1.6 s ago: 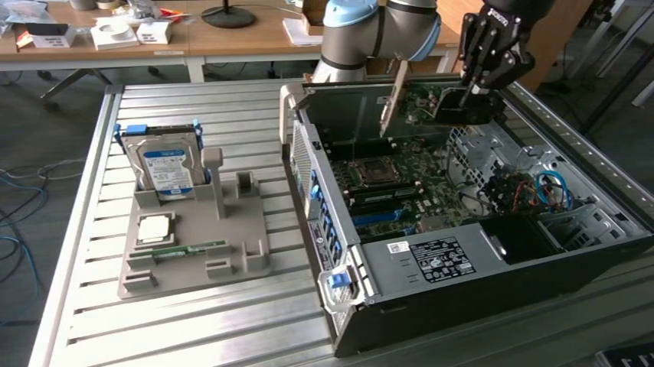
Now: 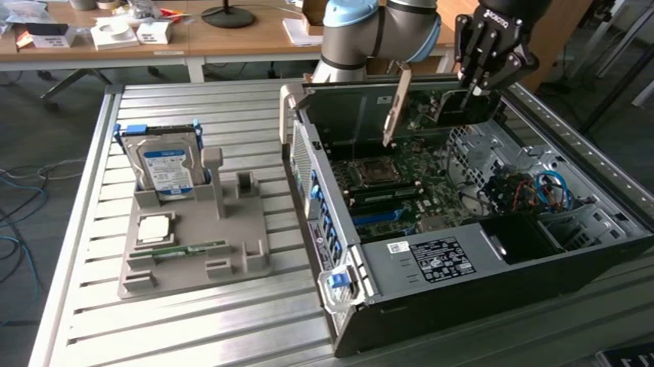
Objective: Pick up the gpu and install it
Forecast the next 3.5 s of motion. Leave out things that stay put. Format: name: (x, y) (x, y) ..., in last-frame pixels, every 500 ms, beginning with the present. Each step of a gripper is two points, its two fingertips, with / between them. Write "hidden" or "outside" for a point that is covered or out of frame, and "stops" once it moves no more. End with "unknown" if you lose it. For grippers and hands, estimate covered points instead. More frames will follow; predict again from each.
graphics card with metal bracket: (442, 108) (442, 108) (442, 108) (441, 108) (439, 109) (437, 112) (434, 116) (432, 120)
gripper: (462, 97)/(468, 104) (462, 97)/(469, 104) (462, 98)/(468, 105) (462, 98)/(468, 105) (461, 98)/(466, 105) (459, 99)/(465, 106) (457, 104)/(463, 111) (454, 109)/(460, 117)

